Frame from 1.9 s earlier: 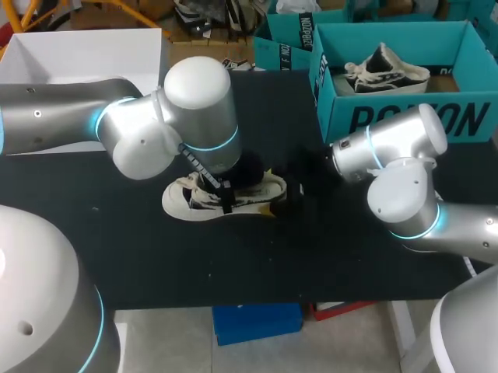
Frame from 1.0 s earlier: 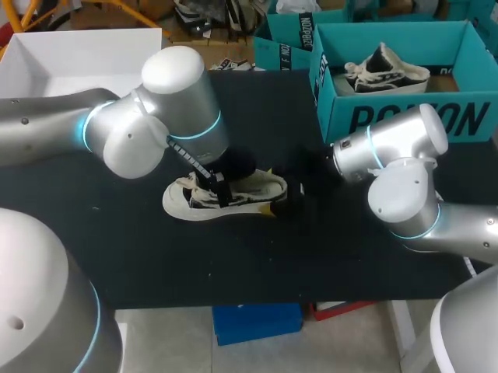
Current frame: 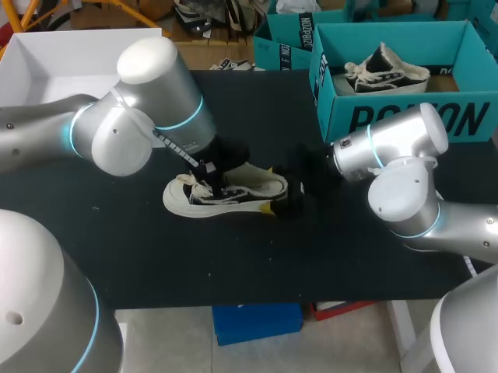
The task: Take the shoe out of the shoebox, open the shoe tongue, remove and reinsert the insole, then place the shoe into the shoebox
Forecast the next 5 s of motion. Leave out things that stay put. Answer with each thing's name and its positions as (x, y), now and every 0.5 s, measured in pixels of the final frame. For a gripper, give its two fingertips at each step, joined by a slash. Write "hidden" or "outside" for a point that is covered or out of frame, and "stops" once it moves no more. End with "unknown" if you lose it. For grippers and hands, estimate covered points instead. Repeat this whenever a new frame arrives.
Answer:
robot's left gripper: (231, 197)/(231, 197) (230, 195)/(230, 195) (231, 195)/(231, 195) (231, 195)/(231, 195) (231, 194)/(231, 194) (231, 194)/(231, 194) (231, 193)/(231, 193) (230, 194)/(230, 195) (249, 194)/(249, 194) (256, 191)/(256, 191) (247, 192)/(247, 194)

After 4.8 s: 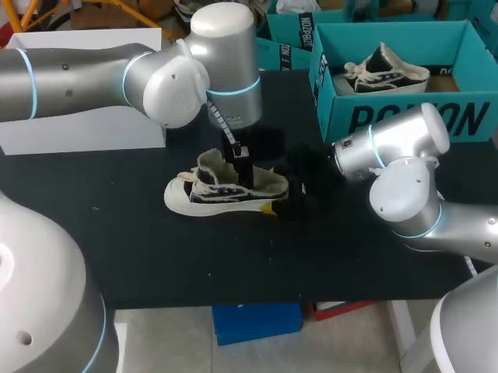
robot's left gripper: (251, 195)/(251, 196) (240, 186)/(240, 186) (240, 183)/(240, 183) (239, 180)/(239, 180) (237, 184)/(237, 184) (236, 197)/(236, 197) (239, 206)/(239, 206) (240, 204)/(241, 208) (239, 203)/(242, 209) (227, 193)/(230, 198) (232, 195)/(233, 197)

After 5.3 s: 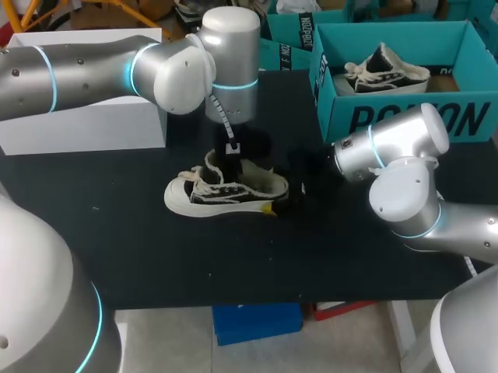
robot's left gripper: (233, 197)/(233, 197) (240, 191)/(240, 191) (237, 188)/(237, 188) (239, 188)/(239, 188) (237, 188)/(237, 188) (236, 197)/(236, 197) (235, 201)/(235, 201) (237, 205)/(237, 205) (238, 207)/(238, 207) (239, 207)/(239, 209) (235, 204)/(238, 210)

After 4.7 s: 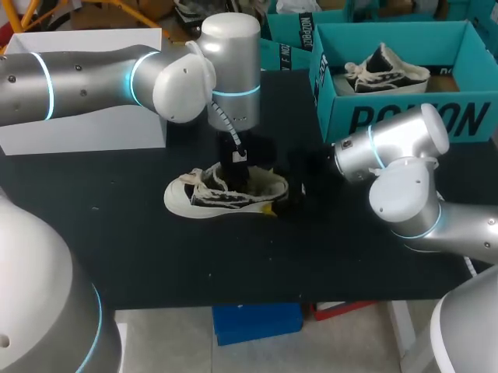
robot's left gripper: (237, 204)/(240, 209) (234, 201)/(237, 208) (232, 199)/(235, 206) (228, 194)/(231, 200) (225, 194)/(226, 196) (228, 196)/(229, 197) (229, 191)/(229, 192) (232, 189)/(232, 190) (238, 190)/(239, 192) (251, 187)/(252, 191) (254, 185)/(256, 190)

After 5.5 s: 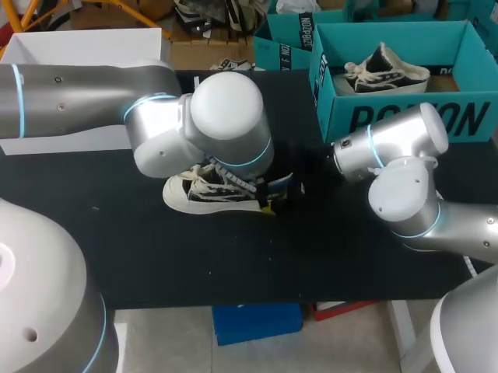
blue insole: (237, 189) (237, 189) (237, 189) (236, 189) (240, 184) (246, 167) (246, 153) (237, 157) (247, 143) (254, 107) (253, 106)
robot's left gripper: (260, 185)/(263, 193) (269, 180)/(272, 188) (274, 184)/(274, 187) (263, 188)/(264, 190) (263, 179)/(263, 182) (263, 147)/(263, 149) (246, 123)/(245, 124) (239, 126)/(238, 127) (243, 108)/(242, 109) (241, 68)/(240, 68) (238, 65)/(237, 65)

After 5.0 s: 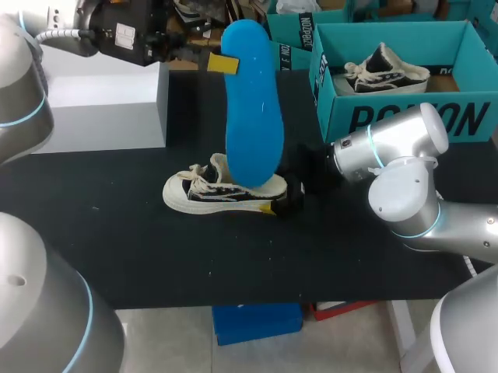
robot's right gripper: (259, 208)/(261, 183) (259, 208)/(261, 183) (279, 203)/(281, 176) (290, 186)/(291, 157) (285, 186)/(284, 156) (280, 185)/(279, 156) (275, 185)/(273, 157) (276, 183)/(276, 154) (287, 190)/(288, 160) (287, 196)/(289, 166) (281, 200)/(283, 171)

